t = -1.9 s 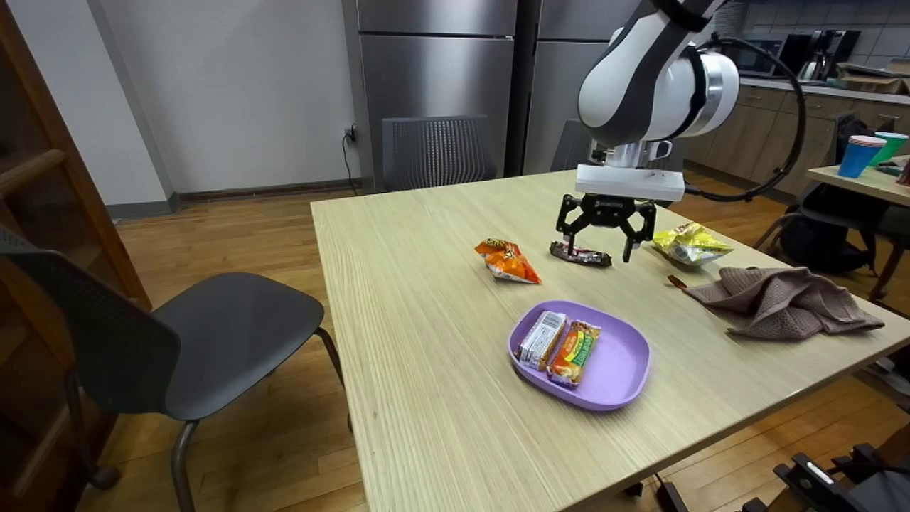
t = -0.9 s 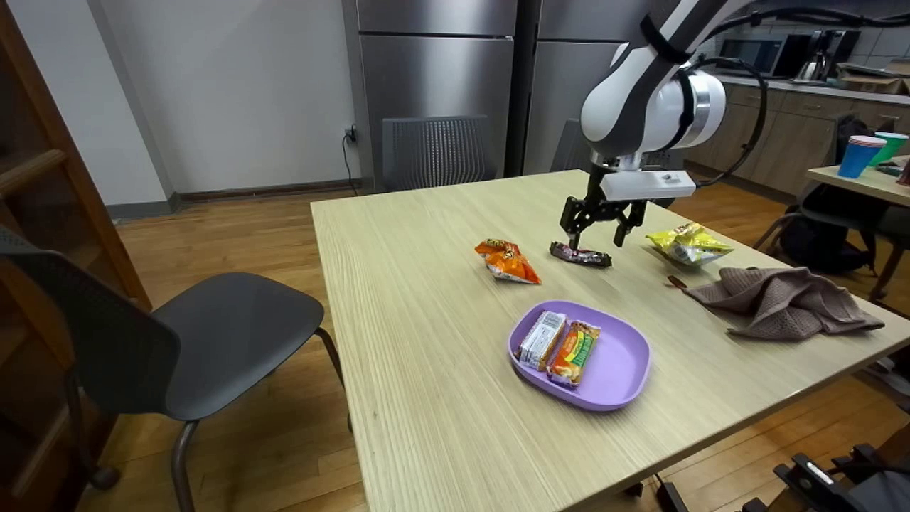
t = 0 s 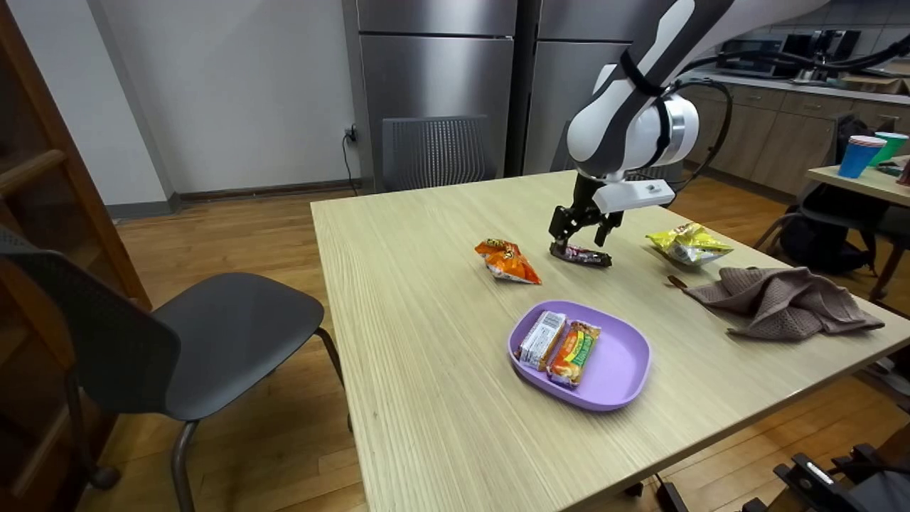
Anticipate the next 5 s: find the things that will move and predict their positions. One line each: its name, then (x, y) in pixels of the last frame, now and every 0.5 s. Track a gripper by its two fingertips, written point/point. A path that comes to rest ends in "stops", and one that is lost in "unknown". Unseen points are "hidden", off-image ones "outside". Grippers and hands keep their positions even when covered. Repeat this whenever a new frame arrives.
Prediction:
brown Snickers candy bar: (580, 255) (580, 255) (579, 256) (577, 253) (574, 250) (578, 251) (583, 245) (585, 248) (587, 252) (588, 261) (586, 272)
gripper: (596, 244)/(562, 254) (589, 248)/(556, 257) (581, 251)/(559, 258) (573, 248)/(564, 250) (574, 244)/(570, 245) (578, 246)/(574, 247) (584, 239)/(579, 240) (587, 238)/(582, 238) (590, 244)/(583, 244) (594, 254)/(587, 254) (591, 266)/(584, 266)

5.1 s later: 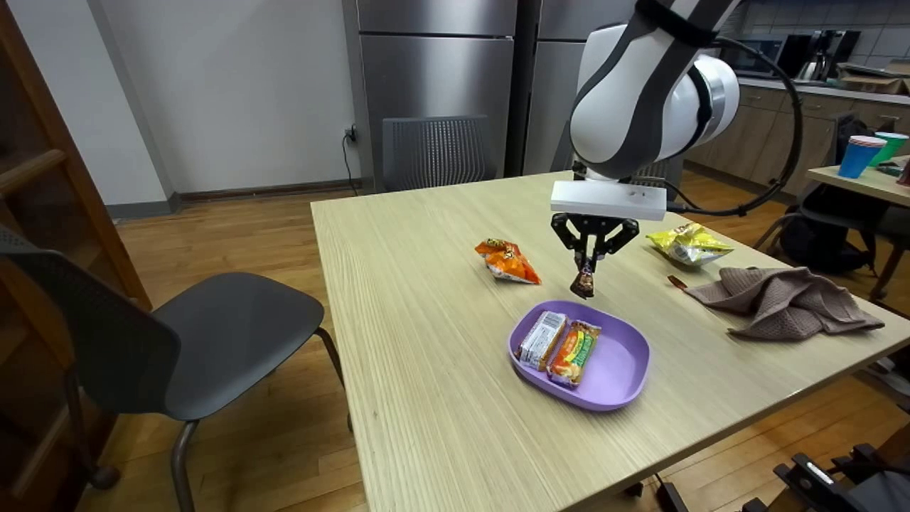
brown Snickers candy bar: (584, 274) (591, 283) (606, 299) (616, 321) (618, 341) (621, 356) (623, 367) stops
gripper: (591, 268)/(584, 268) (598, 274)/(590, 274) (613, 288)/(605, 288) (624, 309)/(615, 309) (623, 326)/(614, 326) (627, 341)/(618, 340) (629, 351)/(620, 351) (635, 351)/(612, 349) (654, 345)/(594, 340) (656, 332)/(590, 325) (658, 313)/(594, 304)

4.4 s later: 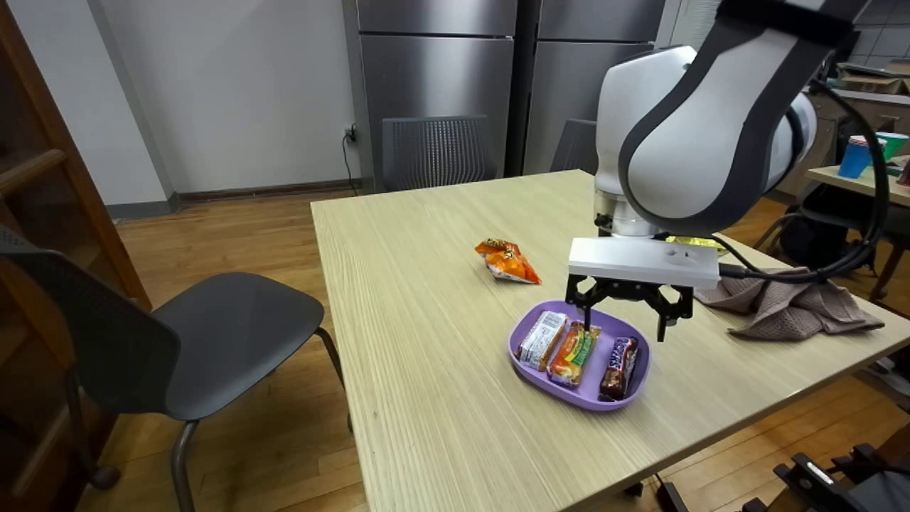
gripper: (656, 335)/(590, 328) (656, 317)/(592, 308) (670, 298)/(608, 287) (696, 288)/(635, 277) (719, 286)/(658, 272) (745, 285)/(682, 271) (773, 285)/(708, 271) (809, 294)/(740, 279) (836, 309)/(766, 290) stops

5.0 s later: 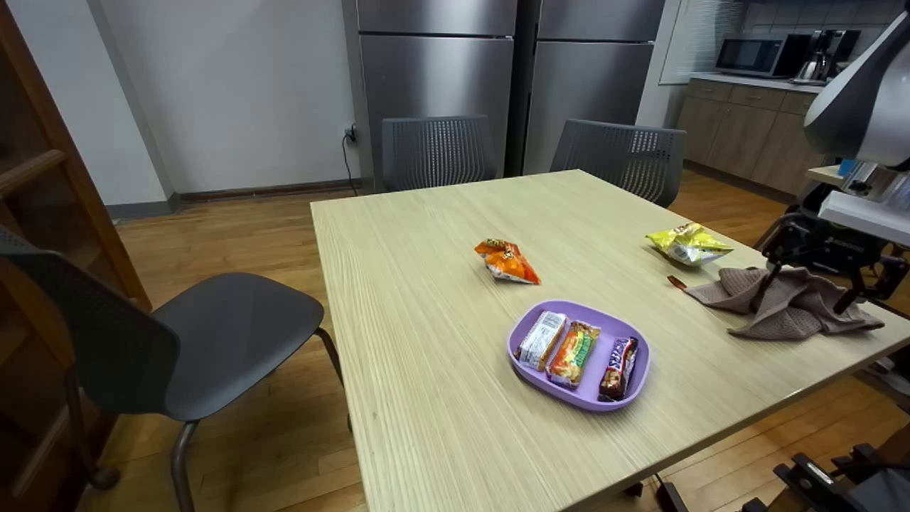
grey-brown cloth towel: (781, 302) (781, 302) (781, 302) (781, 302) (781, 302) (782, 303) (781, 303) (775, 302) (761, 299) (741, 292) (719, 285)
gripper: (835, 310)/(770, 286) (834, 310)/(770, 286) (823, 312)/(762, 285) (817, 311)/(758, 283) (793, 306)/(766, 293) (777, 300)/(775, 299) (765, 298)/(764, 298) (753, 291)/(752, 290) (737, 281)/(735, 280) (718, 261)/(717, 260) (703, 245)/(701, 245)

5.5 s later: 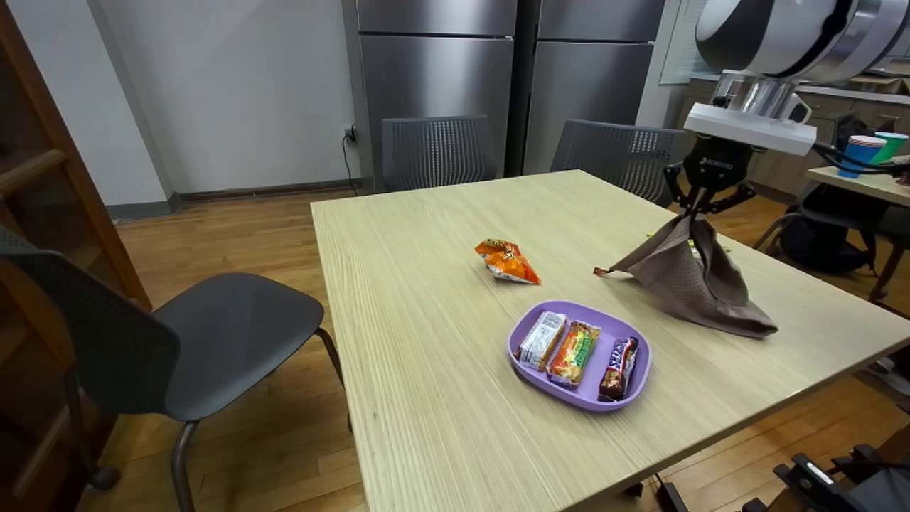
grey-brown cloth towel: (692, 279) (661, 271) (631, 267) (626, 271) (620, 274) (605, 272) (591, 271) (578, 271) (567, 286) (563, 302) (560, 319)
gripper: (684, 231)/(682, 230) (658, 222)/(657, 221) (633, 216)/(632, 216) (624, 224)/(623, 224) (619, 226)/(618, 225) (611, 222)/(609, 222) (600, 223)/(598, 223) (581, 223)/(579, 223) (565, 243)/(563, 243) (563, 264)/(561, 265) (570, 290)/(569, 291)

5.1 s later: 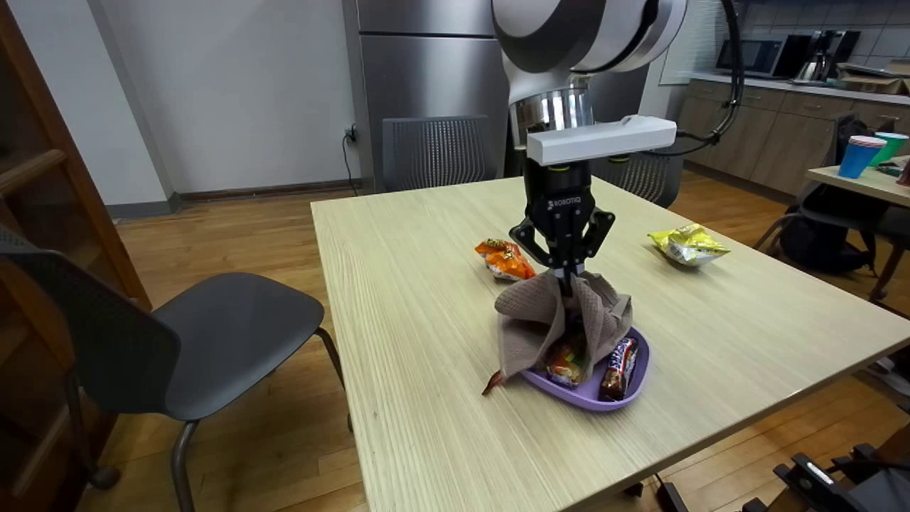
gripper: (571, 293)/(569, 294) (567, 311)/(565, 312) (567, 314)/(554, 319) (576, 300)/(533, 316) (580, 294)/(527, 314) (582, 293)/(533, 314) (584, 292)/(535, 314) (585, 299)/(537, 321) (591, 317)/(543, 340) (600, 329)/(552, 353) (609, 342)/(560, 367)

